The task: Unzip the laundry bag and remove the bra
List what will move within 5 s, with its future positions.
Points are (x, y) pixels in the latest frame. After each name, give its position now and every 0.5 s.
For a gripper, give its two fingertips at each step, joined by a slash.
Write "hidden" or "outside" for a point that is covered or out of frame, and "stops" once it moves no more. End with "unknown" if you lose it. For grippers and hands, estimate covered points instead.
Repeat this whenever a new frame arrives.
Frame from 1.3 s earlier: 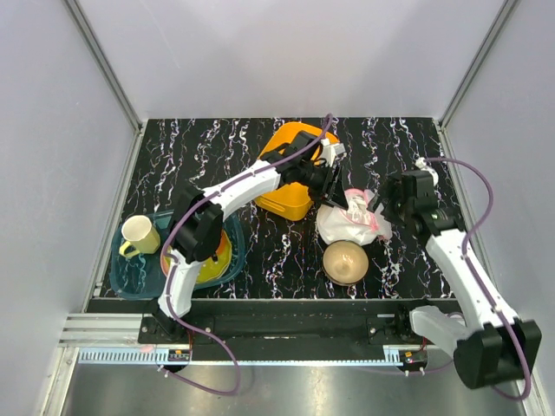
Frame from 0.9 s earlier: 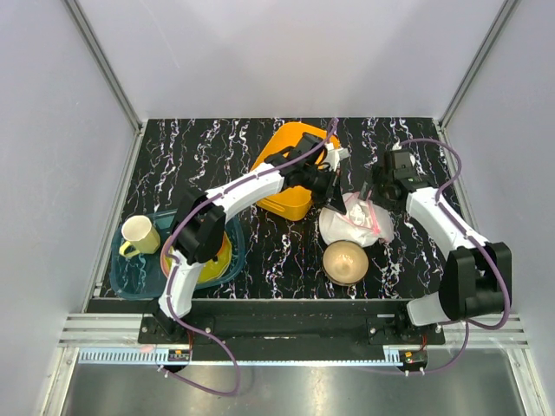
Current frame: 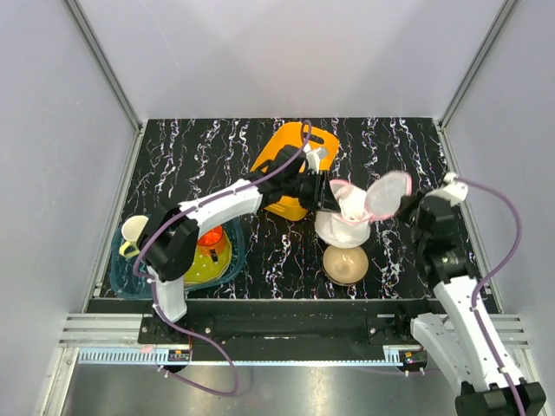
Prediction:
white mesh laundry bag with pink trim: (359, 211) (355, 219) (353, 215) (354, 210) (371, 207) (380, 211) (379, 213) stops
white bra: (349, 205) (344, 213) (341, 216) (343, 210) (347, 196) (344, 176) (319, 131) (312, 138) (301, 161) (297, 168) (297, 168)
robot's left gripper: (335, 211)/(341, 211) (337, 193)/(350, 195) (342, 189)/(355, 192) (333, 221)/(333, 221) (353, 177)/(353, 177) (347, 152)/(347, 152) (302, 76)/(302, 76) (302, 107)/(302, 107) (276, 140)/(300, 135) (344, 175)/(369, 184) (352, 211)/(364, 217)
robot's right gripper: (404, 197)/(404, 197) (398, 209)/(398, 209) (394, 199)/(394, 199) (395, 198)/(395, 198) (422, 177)/(422, 177) (417, 195)/(417, 195) (420, 199)/(420, 199) (423, 198)/(423, 198) (423, 201)/(423, 201) stops

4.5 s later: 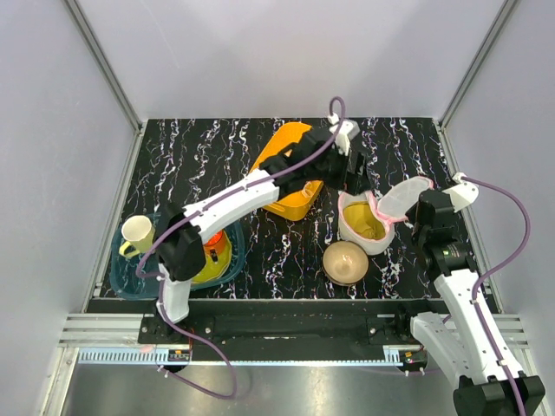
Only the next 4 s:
white mesh laundry bag with pink trim: (381, 216) (381, 216) (379, 216) (373, 216) (365, 218) (366, 215) (366, 214) (368, 213) (390, 203)
mustard yellow bra: (363, 222) (363, 222) (364, 223) (357, 214) (341, 190) (292, 116) (290, 160) (288, 180) (287, 183)
robot's left gripper: (345, 176)/(370, 185) (352, 211)/(364, 217) (349, 222)/(363, 230) (359, 202)/(359, 202) (348, 143)/(348, 143) (296, 66)/(296, 66) (294, 106)/(294, 106) (276, 147)/(299, 144) (260, 140)/(285, 141)
robot's right gripper: (422, 202)/(422, 202) (420, 202)/(420, 202) (419, 202)/(419, 202) (420, 204)/(420, 204) (416, 206)/(416, 206) (417, 206)/(417, 206) (415, 206)/(415, 206) (418, 203)/(418, 203) (445, 161)/(464, 177)

